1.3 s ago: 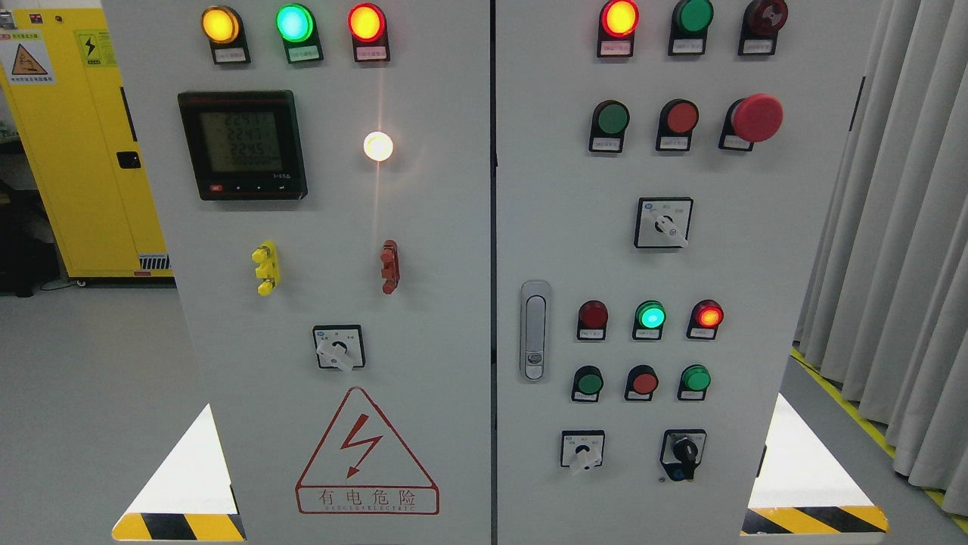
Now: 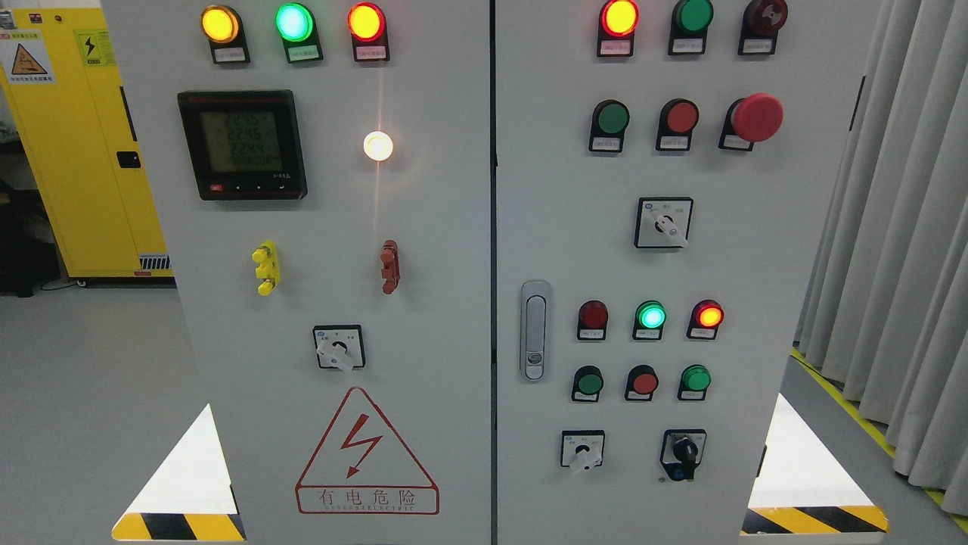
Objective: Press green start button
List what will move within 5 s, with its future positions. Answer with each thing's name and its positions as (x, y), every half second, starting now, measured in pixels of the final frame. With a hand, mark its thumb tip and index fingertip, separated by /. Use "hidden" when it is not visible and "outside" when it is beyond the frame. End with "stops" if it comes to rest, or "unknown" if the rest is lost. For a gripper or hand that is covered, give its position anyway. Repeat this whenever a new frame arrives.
right robot hand: outside outside outside outside outside (622, 543)/(608, 451) (614, 529)/(601, 431) (604, 504)/(592, 407) (601, 490)/(590, 397) (602, 481)/(591, 391) (603, 475)/(593, 388)

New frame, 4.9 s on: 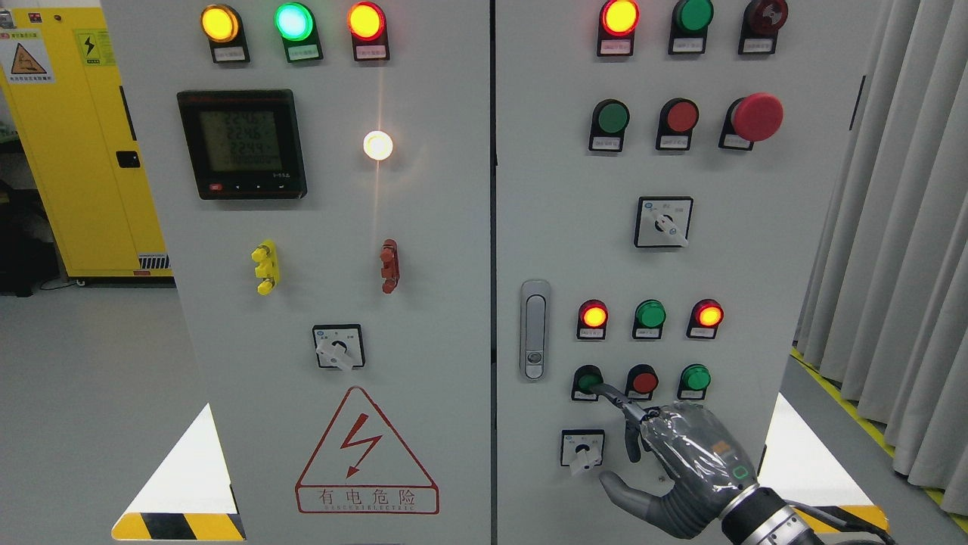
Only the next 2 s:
right robot hand: (603, 475)/(593, 388) (602, 475)/(593, 388) (607, 493)/(599, 405) (611, 510)/(605, 422) (614, 521)/(608, 433)

